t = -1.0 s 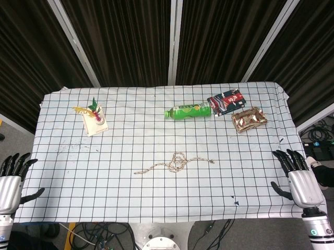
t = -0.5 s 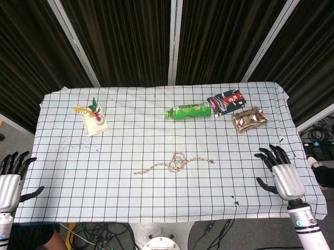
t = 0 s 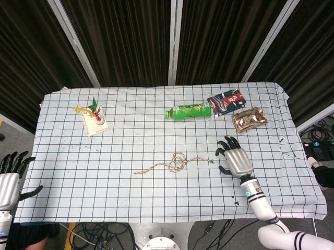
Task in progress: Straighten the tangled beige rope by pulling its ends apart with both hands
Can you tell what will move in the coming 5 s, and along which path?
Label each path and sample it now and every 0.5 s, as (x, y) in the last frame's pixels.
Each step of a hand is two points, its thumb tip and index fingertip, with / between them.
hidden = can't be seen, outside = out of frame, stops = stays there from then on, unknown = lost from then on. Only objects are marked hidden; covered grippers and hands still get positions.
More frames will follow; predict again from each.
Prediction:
left robot hand: (42, 186)/(35, 158) (43, 185)/(35, 156) (43, 184)/(36, 155) (49, 179)/(45, 151) (79, 173)/(82, 150) (117, 174)/(120, 160) (140, 177)/(140, 167) (145, 176)/(143, 168) (144, 174)/(142, 169) (143, 174)/(142, 170) (142, 172)/(141, 170)
right robot hand: (220, 167)/(216, 155) (207, 161)/(205, 156) (204, 160)/(203, 157) (205, 158)/(203, 156) (202, 153)/(200, 151) (203, 151)/(201, 150) (204, 152)/(202, 150) stops

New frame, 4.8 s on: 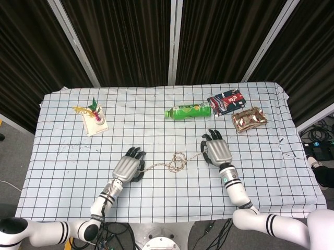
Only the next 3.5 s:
left robot hand: (143, 173)/(142, 170) (141, 171)/(139, 169) (130, 166)/(129, 163) (104, 155)/(103, 153) (97, 158)/(96, 156) (95, 162)/(94, 159) (93, 163)/(91, 160) (92, 162)/(93, 156)
right robot hand: (204, 153)/(202, 152) (207, 151)/(206, 149) (216, 148)/(214, 147) (234, 146)/(232, 145) (245, 152)/(243, 150) (246, 158)/(245, 156) (246, 160)/(244, 158) (246, 163)/(243, 155)

